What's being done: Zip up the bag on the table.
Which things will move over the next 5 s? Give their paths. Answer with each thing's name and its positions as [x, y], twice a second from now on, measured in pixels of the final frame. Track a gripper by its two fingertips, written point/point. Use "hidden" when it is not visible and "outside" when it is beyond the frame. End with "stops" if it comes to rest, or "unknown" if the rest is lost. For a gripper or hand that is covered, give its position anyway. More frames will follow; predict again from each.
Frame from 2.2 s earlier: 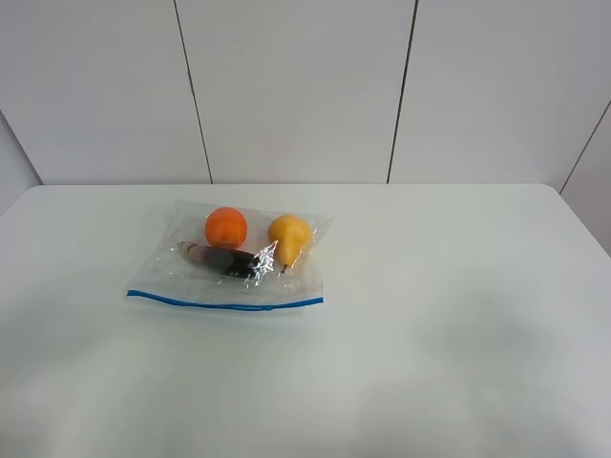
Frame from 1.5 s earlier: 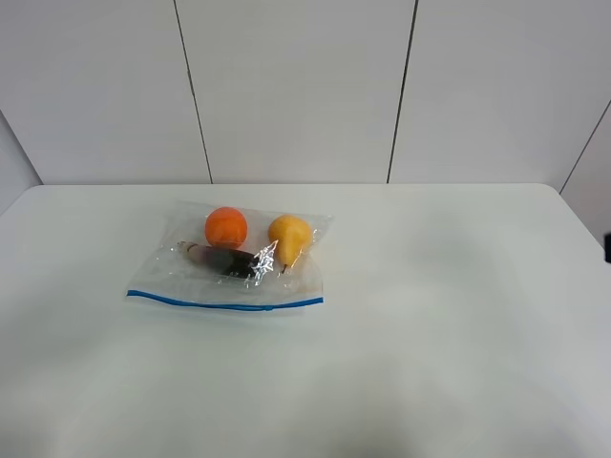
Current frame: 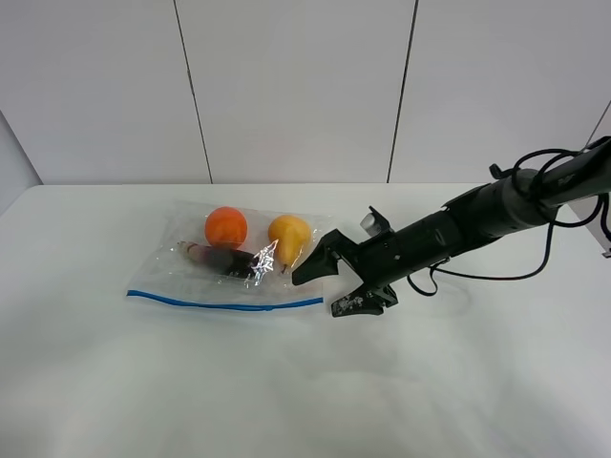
clear zip bag of fruit with blue zipper: [235, 258] [235, 258] [235, 258] [235, 258] [235, 259] [230, 255] [230, 244] [230, 235] stops
left gripper: outside outside outside outside outside outside outside outside outside [16, 97]/[53, 186] [135, 134]/[148, 220]
right gripper: [293, 281]/[332, 311] [286, 300]/[304, 314] [291, 298]/[308, 311] [296, 299]/[306, 309] [295, 302]/[299, 309] [283, 292]/[285, 300] [275, 265]/[278, 274] [271, 241]/[274, 250] stops

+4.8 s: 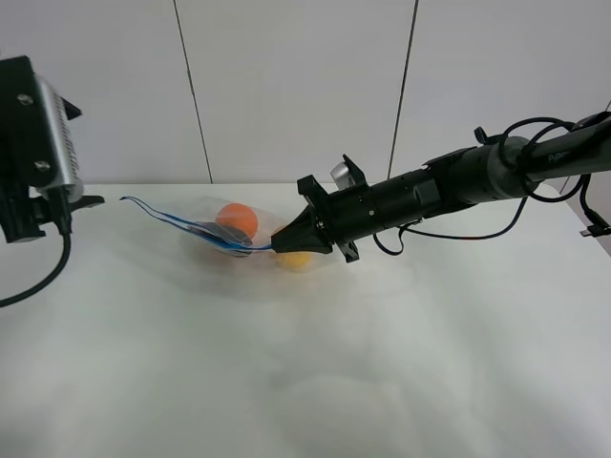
clear zip bag of fruit with blue zipper: [230, 235] [230, 235] [230, 235] [230, 235] [230, 235] [230, 235] [230, 235] [229, 234] [222, 236] [217, 238] [216, 237]
left gripper: [82, 113]/[104, 199] [214, 166]/[213, 250] [262, 196]/[254, 275] [244, 222]/[241, 268] [241, 238]/[240, 259] [240, 247]/[240, 252] [240, 248]/[240, 252] [206, 231]/[206, 234] [156, 211]/[156, 215] [123, 207]/[123, 211] [118, 201]/[118, 205]

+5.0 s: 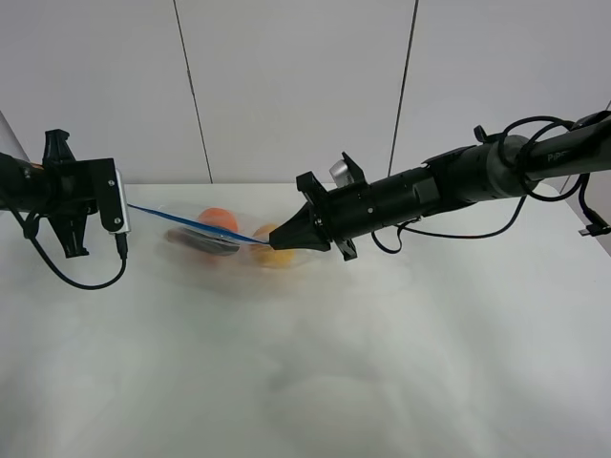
left gripper: [117, 200]/[117, 204] [108, 204]/[108, 208] [95, 212]/[91, 220] [75, 193]/[69, 204] [77, 165]/[75, 176] [98, 185]/[42, 187] [95, 195]/[31, 200] [83, 191]/[11, 193] outside outside outside

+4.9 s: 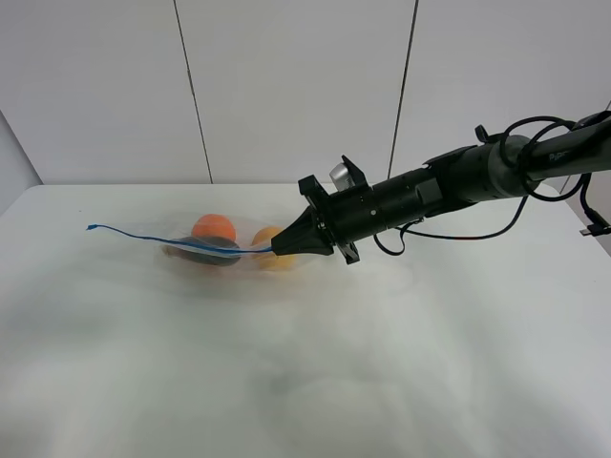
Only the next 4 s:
clear zip bag of fruit with blue zipper: [210, 244] [209, 247] [208, 256] [208, 271] [208, 286] stops
right gripper: [271, 244]/[275, 253] [266, 241]/[283, 259] [305, 231]/[336, 250] [378, 216]/[423, 228] [451, 200]/[511, 207] [490, 223]/[561, 228] [537, 300]/[606, 308] [581, 415]/[609, 425] [580, 408]/[609, 420]

